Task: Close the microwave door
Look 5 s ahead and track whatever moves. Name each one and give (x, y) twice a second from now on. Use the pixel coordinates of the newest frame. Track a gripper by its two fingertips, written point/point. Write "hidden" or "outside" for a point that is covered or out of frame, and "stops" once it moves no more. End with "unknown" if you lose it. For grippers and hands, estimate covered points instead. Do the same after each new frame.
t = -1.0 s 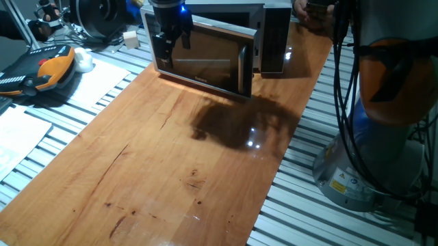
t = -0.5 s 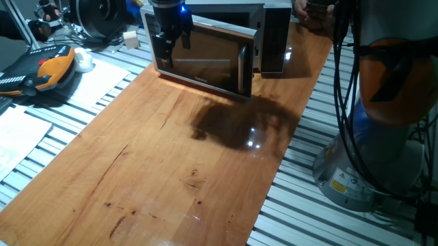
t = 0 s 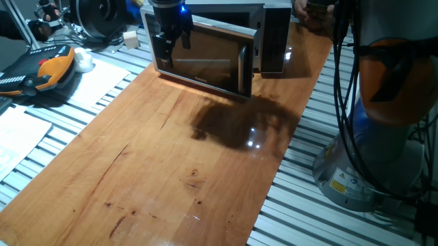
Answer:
black robot gripper: (169, 67)/(187, 49) (175, 68)/(185, 53) (179, 65)/(183, 57) (180, 63)/(183, 60) (180, 63)/(183, 60) (181, 62)/(184, 60) (183, 61)/(186, 58) (188, 58)/(191, 55) (211, 57)/(214, 55) (226, 51)/(228, 49) (230, 38)/(234, 36)

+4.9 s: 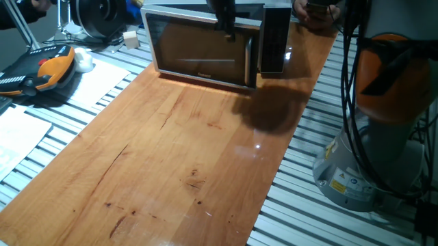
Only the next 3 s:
black robot gripper: (230, 41)/(233, 39) (233, 25)/(236, 23) (234, 23)/(237, 20) (234, 18)/(237, 16) (230, 22)/(234, 20) (226, 26)/(230, 24) (222, 30)/(226, 28)

